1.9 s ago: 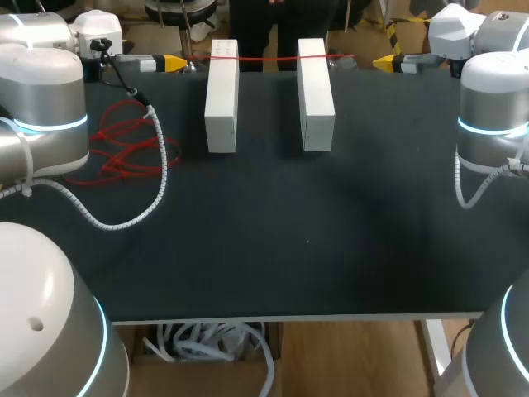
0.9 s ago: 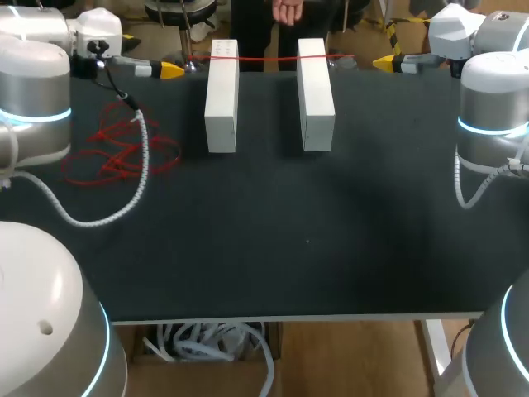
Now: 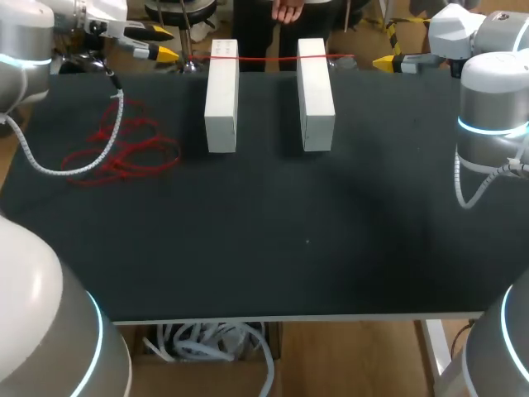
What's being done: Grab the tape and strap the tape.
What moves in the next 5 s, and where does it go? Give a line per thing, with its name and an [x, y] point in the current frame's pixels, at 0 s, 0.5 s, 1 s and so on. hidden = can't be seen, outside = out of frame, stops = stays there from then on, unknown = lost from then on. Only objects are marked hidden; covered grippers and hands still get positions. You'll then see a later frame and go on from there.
red cable tie: [269, 58] [269, 58] [269, 58] [269, 58] [269, 58] [269, 59] [273, 59] [280, 46] [278, 50] [287, 41] [299, 28]
robot's left gripper: [170, 45] [178, 46] [185, 51] [188, 54] [189, 57] [192, 54] [192, 47] [197, 39] [197, 40] [200, 33] [216, 20]

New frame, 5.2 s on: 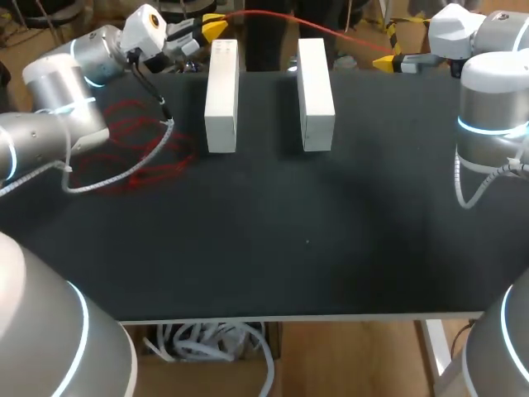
robot's right gripper: [401, 43] [401, 43] [401, 43] [404, 38] [429, 43] [431, 49] [425, 53] [419, 54] [414, 57] [410, 50] [408, 48]

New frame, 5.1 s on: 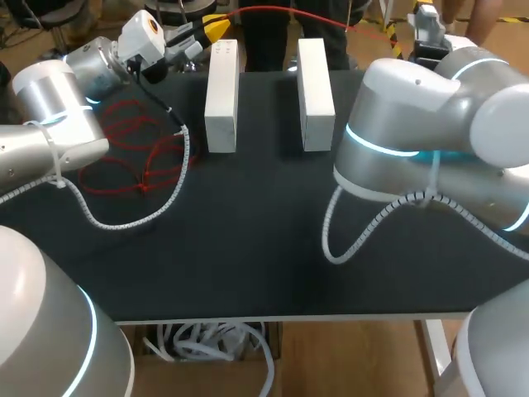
robot's right gripper: [405, 43] [396, 36] [392, 33] [387, 27] [390, 24] [397, 25] [398, 27] [395, 27] [391, 26] stops

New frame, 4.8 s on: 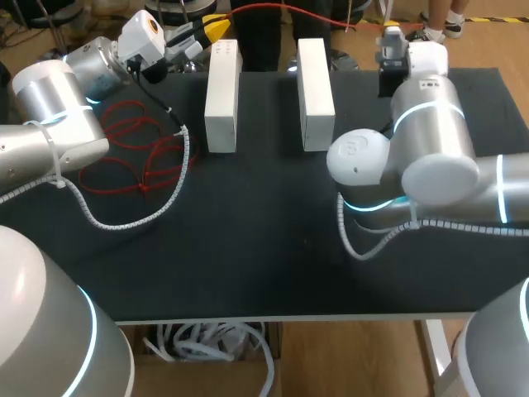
red cable tie: [317, 17] [316, 22] [316, 33] [316, 40] [316, 41] [317, 43] [318, 45] [318, 46] [317, 47] [316, 48] [313, 45]
robot's left gripper: [222, 21] [222, 21] [222, 21] [227, 17] [226, 14] [236, 2] outside outside outside stops
robot's right gripper: [389, 29] [392, 21] [384, 21] [382, 26] [381, 28] [381, 27] [381, 27] [381, 27] [379, 27] [370, 19] [364, 14]

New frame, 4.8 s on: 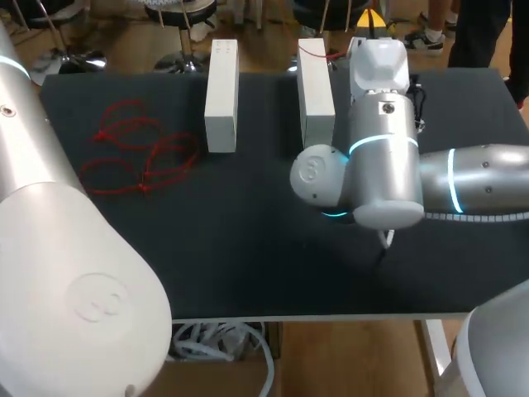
red cable tie: [316, 46] [309, 43] [323, 26] [332, 16] [335, 15] [336, 12] [337, 10] [334, 11] [329, 13] [328, 13] [324, 12]
robot's right gripper: [370, 18] [346, 0] outside outside outside outside outside outside outside outside outside

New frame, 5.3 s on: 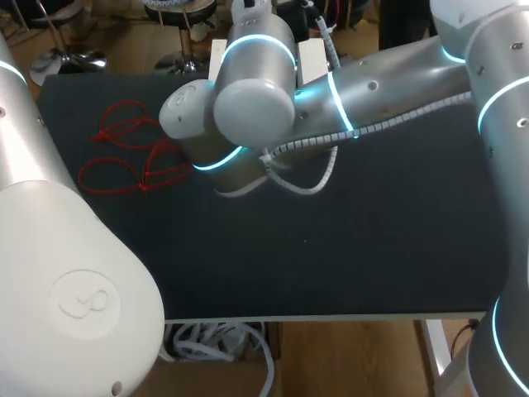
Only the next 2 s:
red cable tie: [321, 12] [320, 11] [319, 10] [266, 48] [213, 87]
robot's left gripper: outside outside outside outside [172, 41]

